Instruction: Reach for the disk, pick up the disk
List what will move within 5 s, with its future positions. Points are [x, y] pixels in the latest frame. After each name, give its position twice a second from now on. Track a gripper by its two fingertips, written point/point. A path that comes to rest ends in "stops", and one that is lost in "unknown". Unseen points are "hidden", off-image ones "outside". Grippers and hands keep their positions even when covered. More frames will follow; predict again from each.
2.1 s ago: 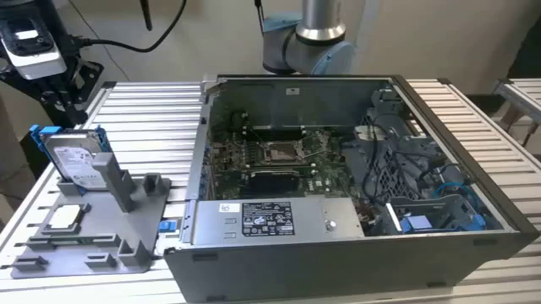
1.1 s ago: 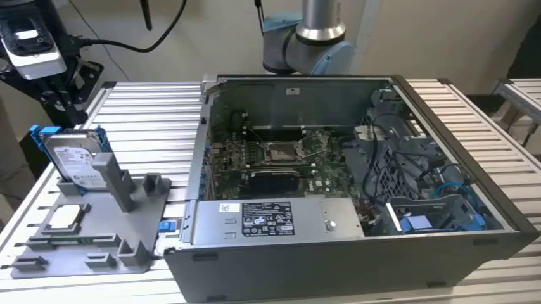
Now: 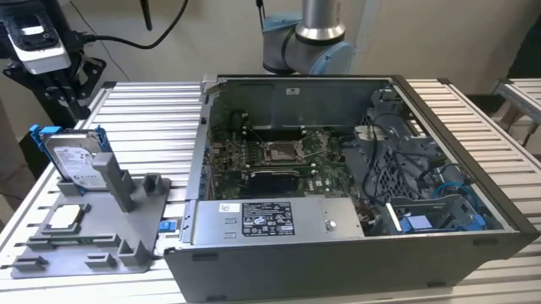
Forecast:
gripper: [93, 126]/[93, 126] [93, 121]/[93, 121] [83, 120]/[83, 120] [70, 121]/[70, 121] [56, 122]/[56, 122] [46, 122]/[46, 122] stops

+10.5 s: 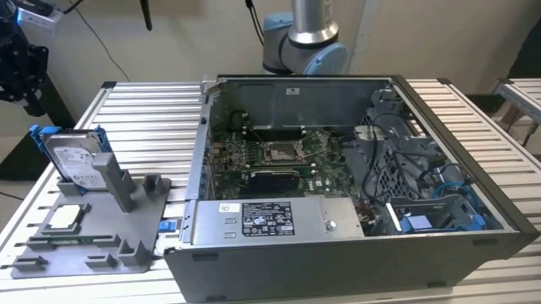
gripper: [44, 125]/[44, 125] [44, 125]/[44, 125] [45, 126]/[45, 126] [55, 103]/[24, 138] [58, 106]/[27, 142] [59, 110]/[32, 146] [61, 114]/[37, 149] [63, 118]/[40, 153] [65, 122]/[44, 157] [68, 126]/[49, 161] [69, 130]/[52, 166]

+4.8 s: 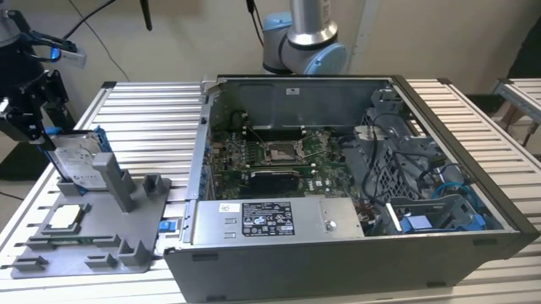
gripper: [69, 128]/[51, 164] [70, 134]/[54, 169] [74, 137]/[58, 173] [76, 140]/[61, 176] [77, 140]/[62, 176] [77, 140]/[62, 176] [77, 141]/[62, 176] [77, 142]/[63, 177] [74, 164]/[74, 164] stops

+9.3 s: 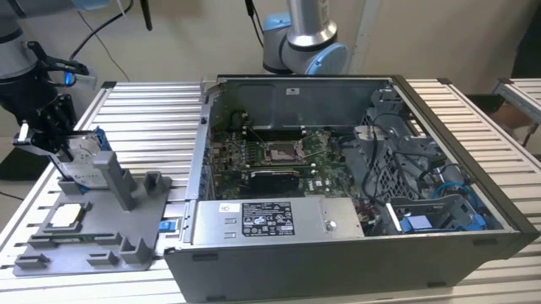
hard disk in blue caddy: [78, 159] [78, 159] [78, 159] [78, 159] [78, 159] [78, 159] [78, 159] [77, 156] [75, 152] [73, 148] [72, 145]
gripper: [74, 165]/[74, 165] [74, 165]/[74, 165] [74, 165]/[74, 165] [74, 165]/[74, 165] [74, 165]/[74, 165] [74, 165]/[74, 165] [74, 165]/[74, 165] [73, 163]/[73, 163] [70, 158]/[70, 158] [67, 153]/[67, 153] [64, 148]/[64, 148]

